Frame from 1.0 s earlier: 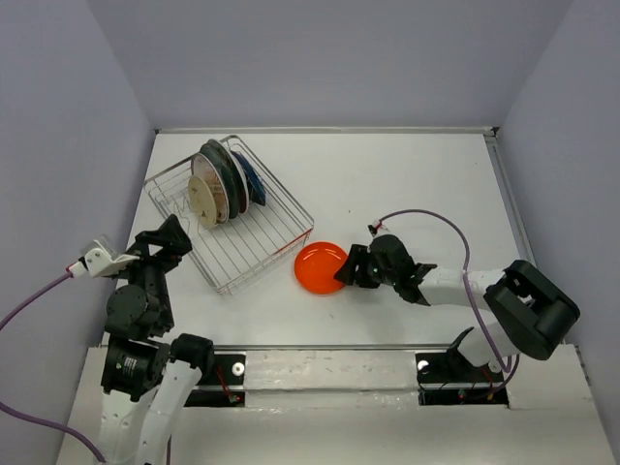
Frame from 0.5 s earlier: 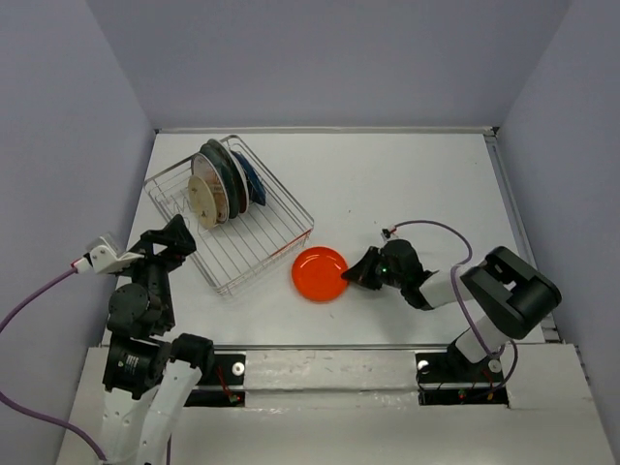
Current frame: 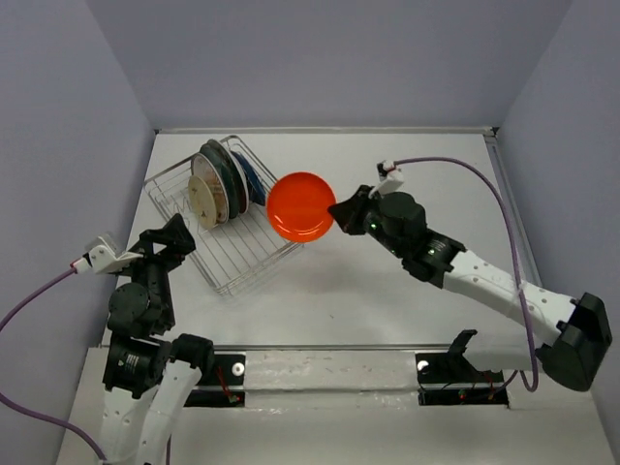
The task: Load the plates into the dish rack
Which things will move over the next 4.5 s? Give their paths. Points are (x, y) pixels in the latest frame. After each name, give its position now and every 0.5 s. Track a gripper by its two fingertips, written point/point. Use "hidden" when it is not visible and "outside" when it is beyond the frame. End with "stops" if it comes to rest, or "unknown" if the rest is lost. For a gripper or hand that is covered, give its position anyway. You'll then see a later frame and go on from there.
orange plate: (301, 207) (229, 189) (194, 185) (193, 196) (196, 201) stops
left gripper: (179, 214)/(195, 248) (167, 217)/(187, 246) (163, 218)/(184, 245) (163, 218)/(184, 245) (163, 218)/(184, 245) (164, 218)/(184, 245) (165, 217)/(185, 245) (172, 215)/(190, 247) (199, 212)/(209, 247) (206, 212)/(215, 247)
right gripper: (328, 208)/(334, 216) (241, 189)/(247, 195) (196, 195)/(203, 193) (192, 204)/(199, 202) (193, 210)/(204, 207) (197, 216)/(216, 209) (215, 218)/(228, 212) (254, 223)/(262, 212) (345, 232)/(353, 239) (395, 242)/(393, 273)

